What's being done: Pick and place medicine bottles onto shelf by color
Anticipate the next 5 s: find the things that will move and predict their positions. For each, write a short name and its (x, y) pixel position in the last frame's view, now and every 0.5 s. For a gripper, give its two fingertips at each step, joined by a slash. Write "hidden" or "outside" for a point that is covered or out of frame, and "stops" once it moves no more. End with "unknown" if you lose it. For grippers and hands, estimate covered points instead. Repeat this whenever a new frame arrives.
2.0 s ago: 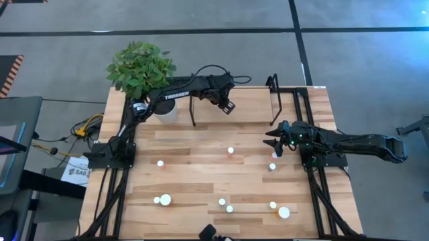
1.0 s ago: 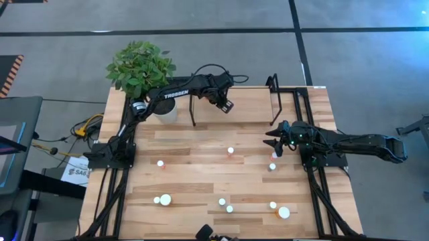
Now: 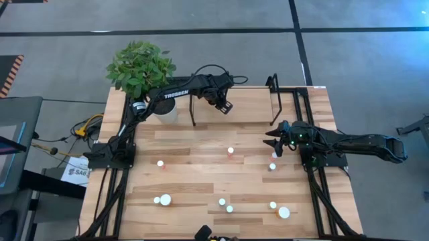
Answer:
robot's left gripper: (218, 102)/(221, 104) (218, 102)/(221, 104) (217, 102)/(221, 105) (218, 101)/(222, 104) (218, 101)/(223, 105) (219, 102)/(222, 104) (220, 98)/(224, 100) (218, 92)/(221, 94) stops

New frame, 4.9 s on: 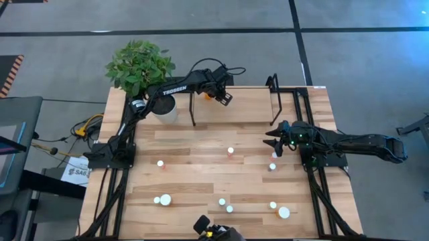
robot's left gripper: (217, 92)/(221, 95) (217, 93)/(220, 95) (216, 92)/(220, 94) (217, 92)/(220, 95) (218, 93)/(221, 95) (218, 94)/(221, 96) (217, 92)/(221, 95) (217, 91)/(222, 94) (220, 84)/(225, 88) (224, 89)/(229, 94) (226, 111)/(230, 118)

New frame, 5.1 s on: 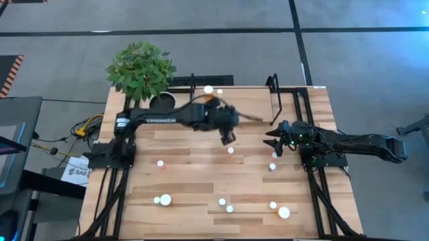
robot's left gripper: (226, 117)/(230, 124) (207, 139)/(211, 146) (174, 152)/(179, 159) (158, 160)/(164, 164) (160, 164)/(168, 168) (158, 164)/(166, 167) (158, 161)/(167, 164) (160, 161)/(167, 163) (162, 162)/(166, 163) (175, 158)/(179, 160) (186, 148)/(189, 150)

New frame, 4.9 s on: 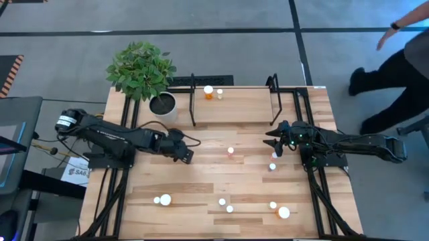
robot's left gripper: (185, 150)/(188, 152) (190, 149)/(193, 151) (204, 149)/(207, 152) (214, 146)/(216, 149) (214, 147)/(217, 151) (213, 149)/(216, 152) (213, 147)/(215, 151) stops

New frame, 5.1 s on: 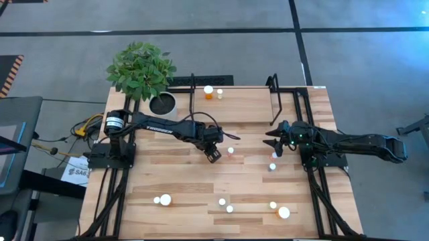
robot's left gripper: (211, 146)/(213, 149) (210, 144)/(214, 149) (211, 131)/(215, 137) (192, 128)/(197, 134) (177, 127)/(181, 133) (174, 122)/(179, 128) (171, 114)/(176, 119) (171, 114)/(176, 119) (171, 114)/(176, 119) (170, 114)/(175, 119) (169, 118)/(174, 124)
robot's right gripper: (262, 141)/(265, 134) (262, 141)/(265, 134) (262, 141)/(265, 134) (262, 141)/(265, 134) (263, 138)/(266, 131) (261, 125)/(264, 122) (265, 114)/(265, 114) (264, 114)/(264, 117) (267, 106)/(265, 107) (254, 118)/(259, 117) (236, 143)/(242, 136)

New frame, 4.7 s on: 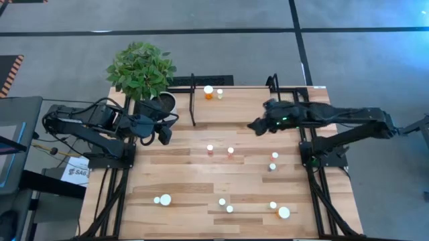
small pink medicine bottle: (231, 152) hidden hidden hidden hidden hidden hidden hidden hidden (237, 139) (237, 139)
robot's left gripper: (170, 115)/(175, 120) (168, 120)/(173, 126) (167, 123)/(172, 129) stops
robot's right gripper: (246, 126)/(253, 124) (231, 148)/(238, 142) (227, 156)/(235, 151) (226, 153)/(235, 148) (226, 151)/(235, 147) (224, 156)/(233, 152) (223, 155)/(229, 153) (219, 147)/(226, 142) (229, 136)/(237, 131) (229, 134)/(238, 129) (228, 137)/(236, 132)

